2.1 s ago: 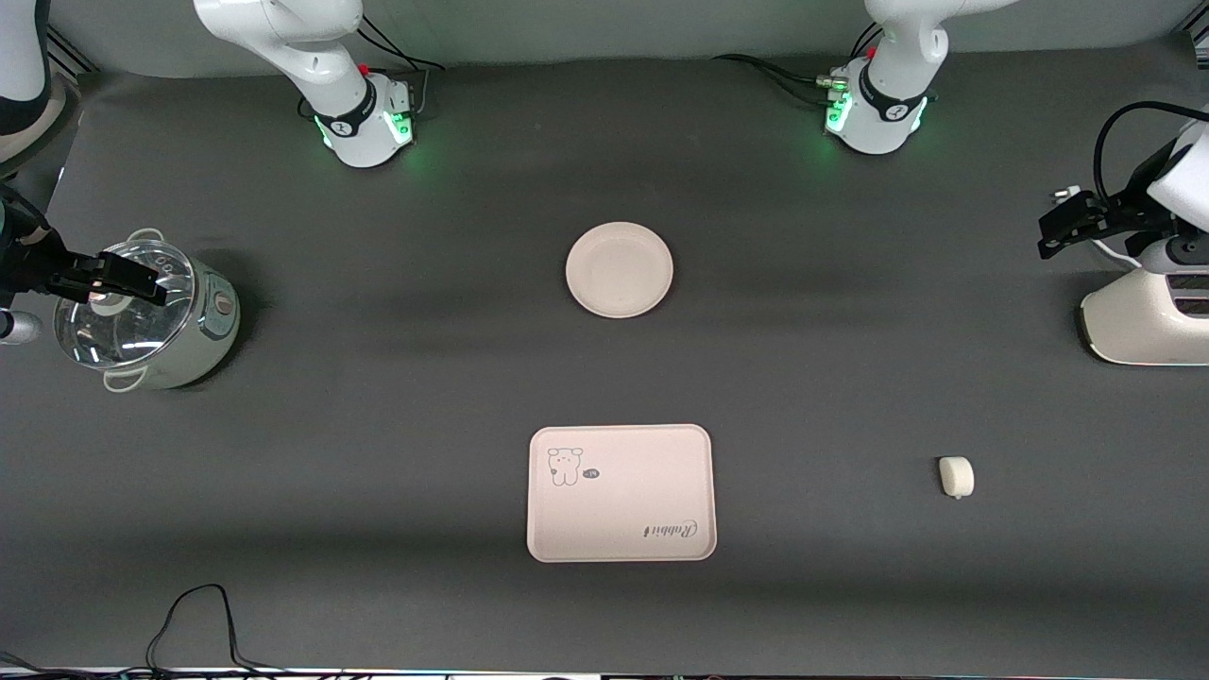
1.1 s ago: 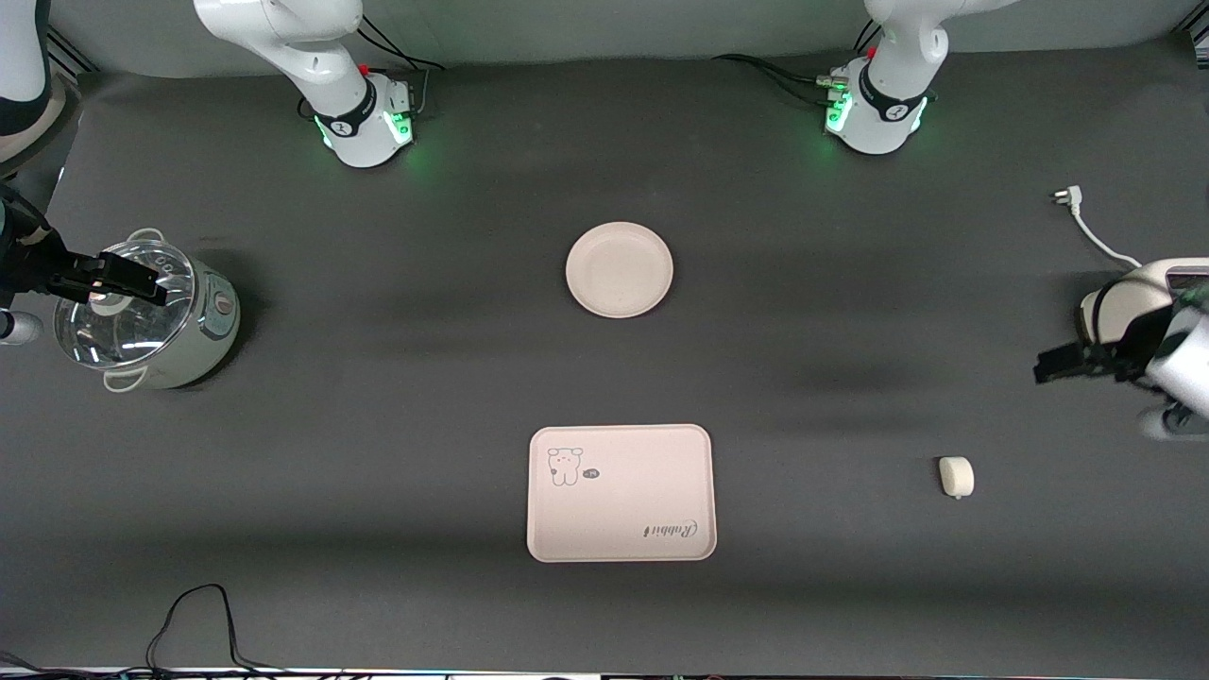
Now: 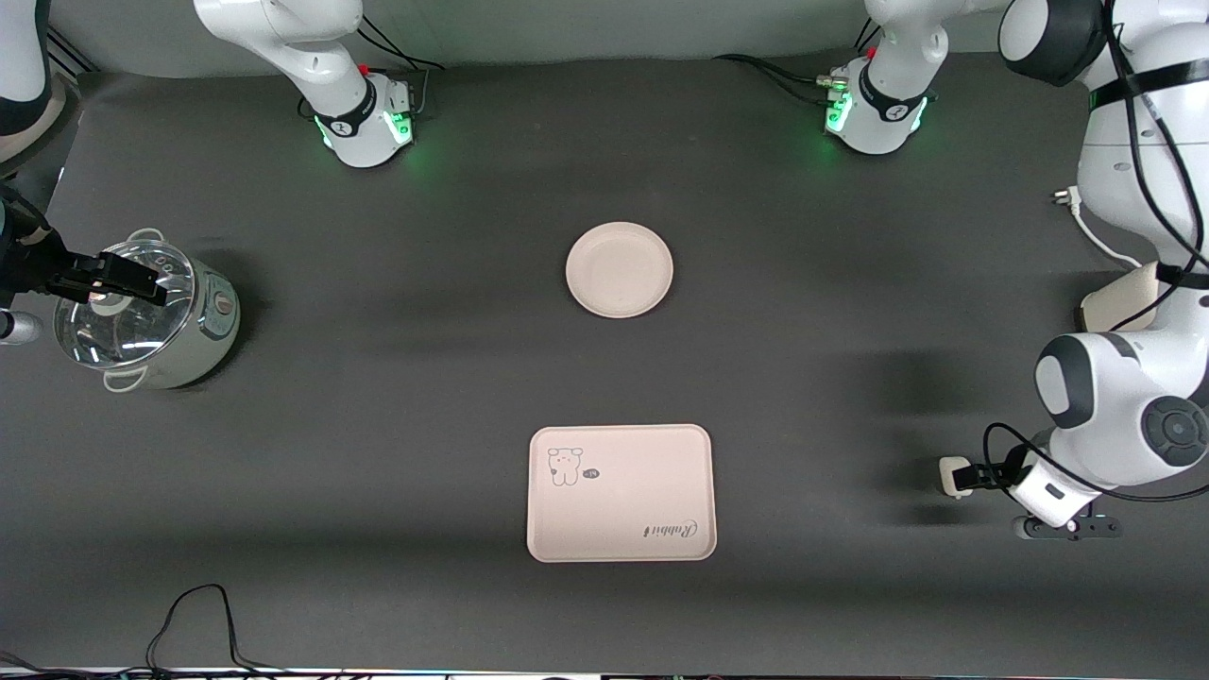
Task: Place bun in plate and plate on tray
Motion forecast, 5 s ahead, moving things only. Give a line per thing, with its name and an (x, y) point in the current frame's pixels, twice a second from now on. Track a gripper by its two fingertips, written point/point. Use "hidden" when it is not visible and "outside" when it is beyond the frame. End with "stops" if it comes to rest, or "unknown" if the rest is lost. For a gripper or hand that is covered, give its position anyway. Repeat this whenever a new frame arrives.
white bun: (956, 476) (956, 476) (958, 476) (958, 473) (959, 463) (925, 395) (791, 318) hidden hidden hidden hidden
robot's left gripper: (959, 486)/(1013, 484) (942, 486)/(990, 485) (948, 485)/(976, 485) (949, 485)/(970, 484) (952, 474)/(971, 474) (918, 411)/(939, 408) (790, 333)/(813, 328) (640, 289)/(661, 284) (600, 269)/(620, 265) (612, 288)/(634, 283) (601, 287)/(642, 278)

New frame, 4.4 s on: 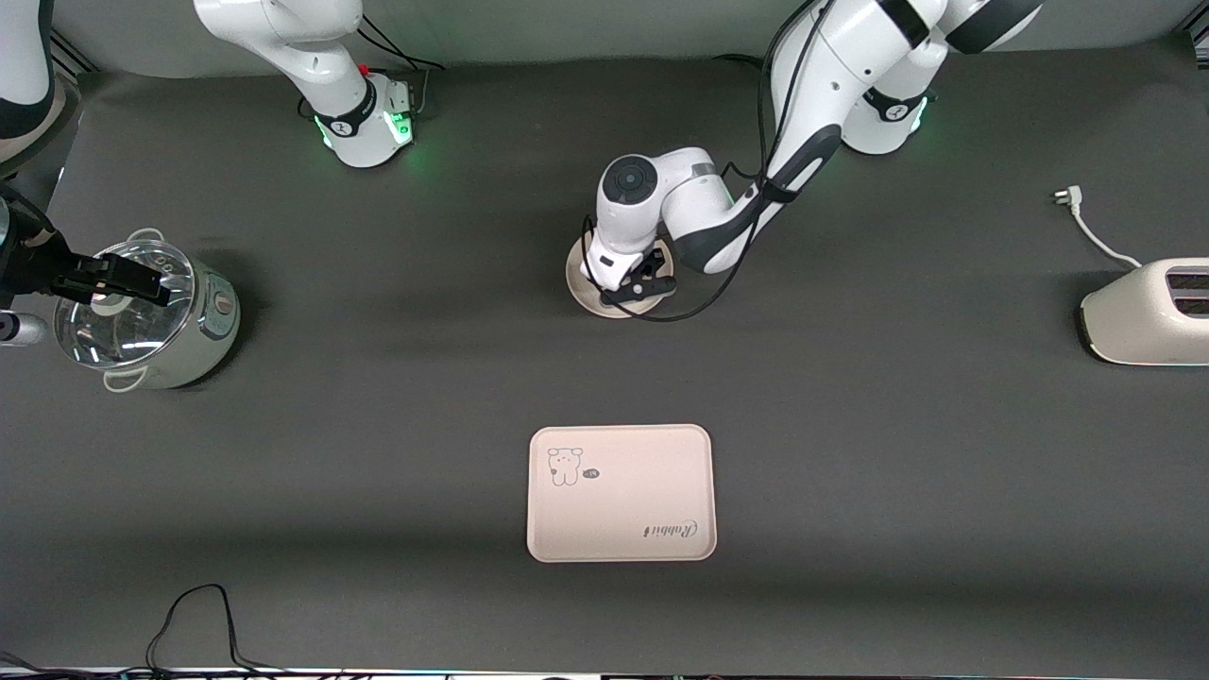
robot's left gripper: (612, 286)/(632, 281) (606, 286)/(637, 279) (618, 308)/(666, 293) (727, 348)/(783, 328) (916, 364)/(981, 350) (1006, 312)/(1079, 300) (1060, 298)/(1132, 282) (1068, 296)/(1139, 279) (1051, 295)/(1122, 281) (1060, 294)/(1131, 279) (1063, 291)/(1135, 276)
robot's right gripper: (94, 296)/(164, 299) (94, 297)/(164, 299) (94, 297)/(164, 299) (97, 297)/(167, 299) (217, 273)/(287, 271) (405, 192)/(474, 194) (477, 145)/(545, 140) (506, 189)/(565, 184) (525, 234)/(576, 231) (536, 263)/(582, 260) (541, 276)/(584, 274)

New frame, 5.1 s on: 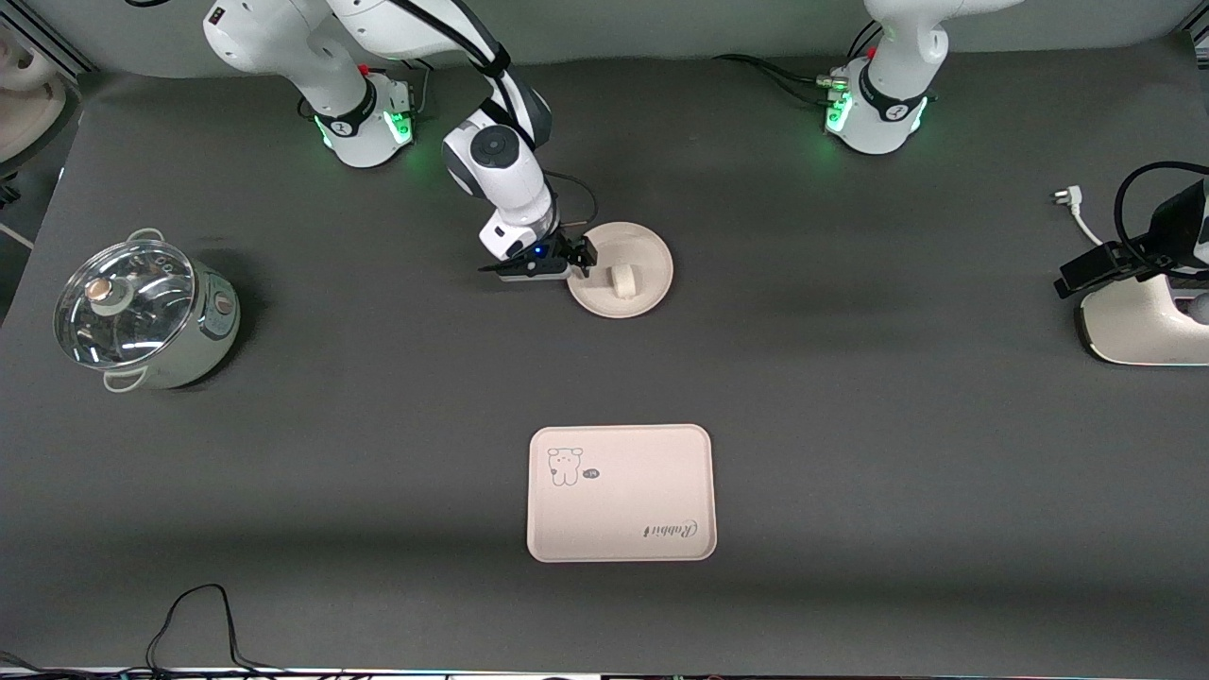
white bun: (623, 281) (623, 281) (623, 282) (622, 286) (624, 286) (628, 306) (634, 344) (640, 381) (640, 419) (636, 459) (632, 499)
round cream plate: (620, 270) (620, 270) (620, 271) (621, 274) (623, 274) (627, 293) (632, 328) (638, 364) (638, 403) (634, 443) (630, 484)
robot's right gripper: (541, 276)/(584, 274) (552, 279)/(580, 278) (562, 279)/(572, 279) (569, 278)/(571, 278) (571, 275)/(573, 275) (566, 254)/(569, 254) (562, 239)/(564, 239) (570, 324)/(573, 324) (578, 435)/(581, 435) (574, 480)/(576, 480) (573, 487)/(575, 488)

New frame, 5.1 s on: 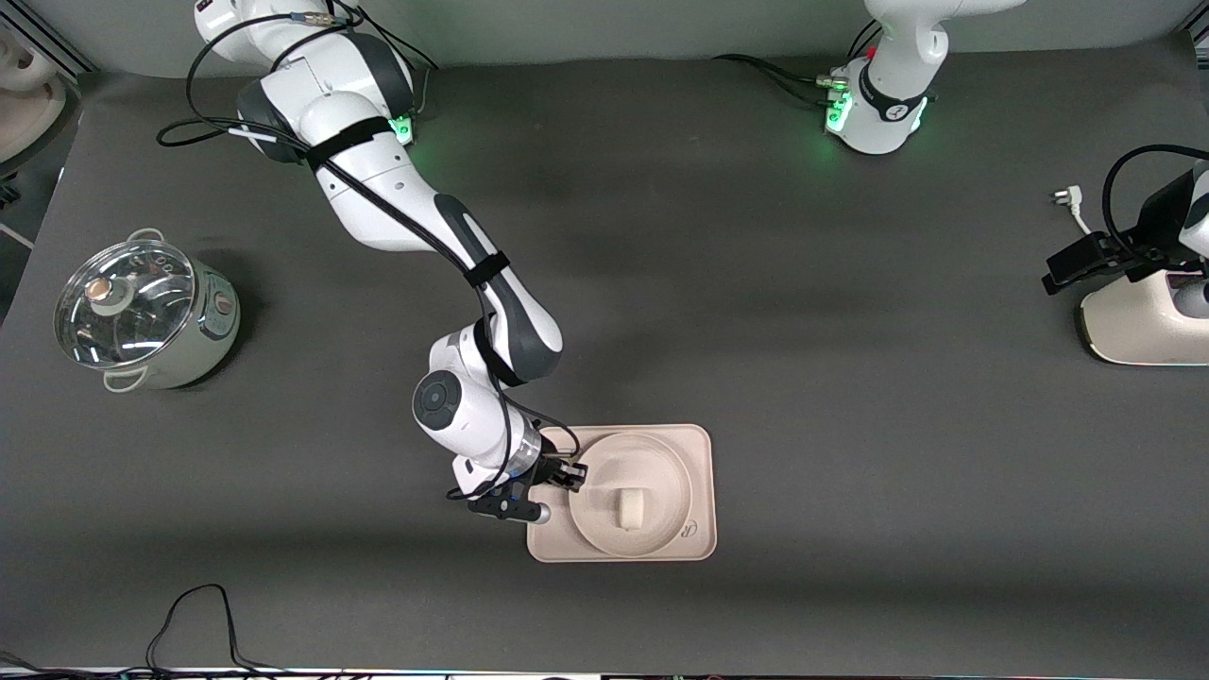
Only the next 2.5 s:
robot's right gripper: (572, 487)/(575, 487) (565, 487)/(582, 490) (535, 467)/(585, 471) (372, 382)/(435, 386) (158, 285)/(229, 282) (85, 283)/(156, 281)

